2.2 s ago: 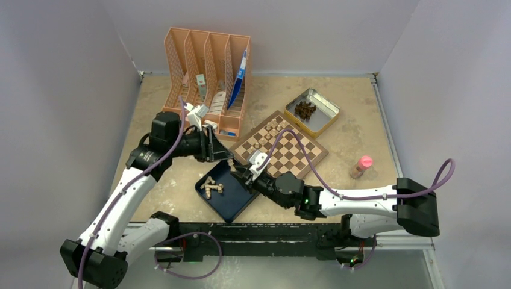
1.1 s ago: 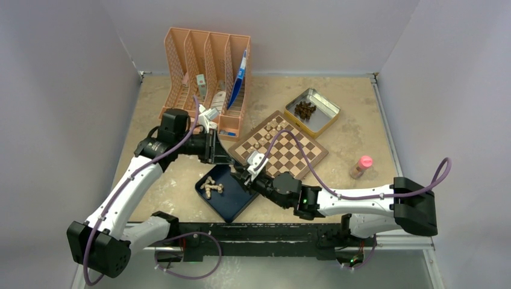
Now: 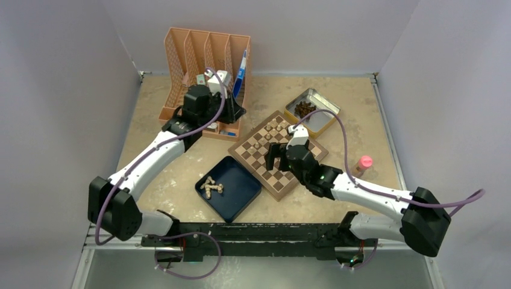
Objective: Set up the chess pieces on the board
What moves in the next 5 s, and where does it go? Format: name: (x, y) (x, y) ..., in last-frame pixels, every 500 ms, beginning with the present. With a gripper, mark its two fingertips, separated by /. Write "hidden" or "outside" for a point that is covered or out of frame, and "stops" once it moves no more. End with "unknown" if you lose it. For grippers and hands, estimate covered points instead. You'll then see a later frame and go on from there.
robot's left gripper: (242, 109)/(245, 110) (254, 110)/(258, 111) (258, 117)/(261, 118) (263, 122)/(266, 124) (263, 124)/(265, 125) (263, 124)/(265, 125) (262, 125)/(265, 127) (262, 127)/(266, 129) (262, 127)/(266, 129) (261, 126)/(269, 130) (255, 120)/(269, 126)
robot's right gripper: (265, 156)/(287, 153) (274, 151)/(297, 151) stops

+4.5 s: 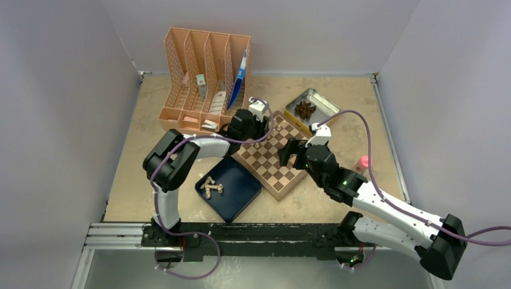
robot's left gripper: (261, 126)/(269, 130) (255, 120)/(269, 126) (237, 119)/(256, 123) (205, 138)/(224, 142) (177, 140)/(198, 144) (175, 143)/(196, 146) (175, 143)/(196, 147) (175, 143)/(196, 147) (174, 143)/(195, 147) (174, 143)/(196, 147) (183, 143)/(206, 149)
robot's right gripper: (279, 150)/(301, 150) (277, 151)/(300, 150) (272, 152)/(291, 150) (258, 161)/(267, 159) (224, 183)/(230, 179) (217, 190)/(223, 187) (219, 189)/(223, 187) (219, 188)/(224, 186) (219, 187)/(223, 185) (220, 181)/(222, 179) (244, 139)/(247, 138)

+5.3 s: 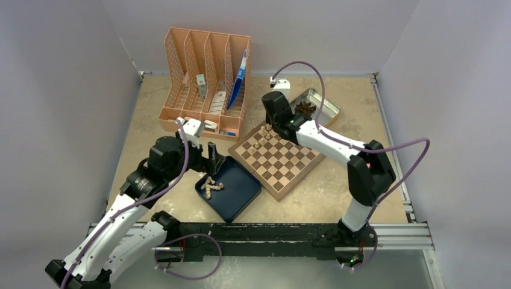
robot's right gripper: (272, 112)/(274, 112) (279, 107)/(282, 107) (280, 112)/(282, 112) (280, 113)/(282, 113) (281, 117)/(283, 117) (279, 115)/(281, 115) (279, 115)/(282, 115) (278, 116)/(282, 116) (278, 116)/(282, 116) (278, 116)/(283, 115) (280, 110)/(284, 110)

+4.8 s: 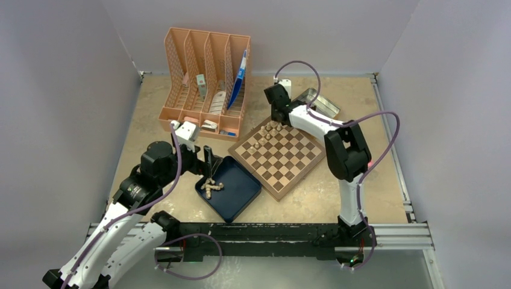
robot's left gripper: (201, 147)/(221, 158) (197, 148)/(219, 157) (185, 146)/(209, 154) (168, 146)/(193, 151) stops
robot's right gripper: (279, 115)/(284, 115) (279, 107)/(284, 107) (238, 140)/(243, 139) (216, 178)/(220, 175) (214, 182)/(219, 179) (217, 182)/(222, 179) (219, 184)/(223, 181) (221, 183)/(223, 181) (230, 158)/(232, 157) (242, 145)/(244, 145) (244, 151)/(246, 150)

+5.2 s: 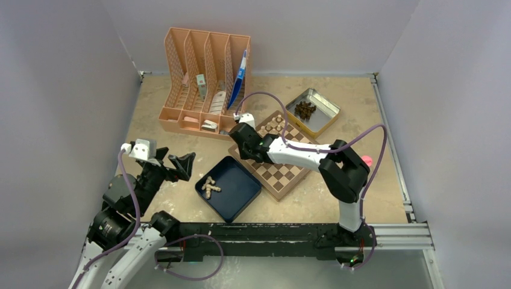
tall light wooden chess piece: (208, 192) (208, 192) (208, 192) (208, 192) (208, 192) (208, 192) (208, 192) (208, 192) (210, 191) (213, 185) (222, 179)
robot's left gripper: (168, 146)/(193, 152) (168, 146)/(193, 152) (168, 146)/(193, 152) (168, 146)/(193, 152) (170, 146)/(196, 152) (170, 146)/(196, 152) (168, 147)/(193, 152) (167, 147)/(192, 151) (167, 147)/(192, 151) (170, 146)/(195, 152) (190, 146)/(212, 157)
robot's right gripper: (244, 151)/(247, 150) (244, 152)/(247, 151) (244, 154)/(248, 153) (244, 155)/(249, 154) (242, 146)/(249, 144) (220, 170)/(226, 165) (214, 184)/(219, 178) (215, 192)/(220, 185) (215, 190)/(218, 186) (216, 186)/(218, 184) (229, 176)/(231, 174)

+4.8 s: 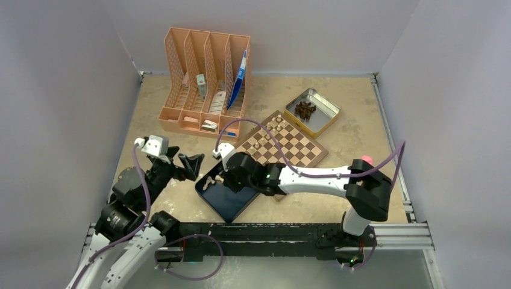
tall light wooden chess piece: (220, 180) (228, 178) (234, 177) (237, 177) (237, 179) (237, 177) (238, 171) (237, 167) stops
robot's left gripper: (179, 146)/(203, 153) (215, 155)/(229, 174) (235, 171)/(237, 193) (238, 170)/(238, 192) (239, 174)/(238, 188) (239, 177)/(239, 182) (239, 170)/(240, 174) (237, 164)/(238, 168) stops
robot's right gripper: (225, 182)/(227, 180) (235, 179)/(237, 177) (239, 175)/(240, 173) (242, 181)/(244, 179) (243, 182)/(244, 180) (243, 181)/(244, 179) (245, 171)/(250, 166) (243, 165)/(247, 162) (240, 167)/(242, 165) stops

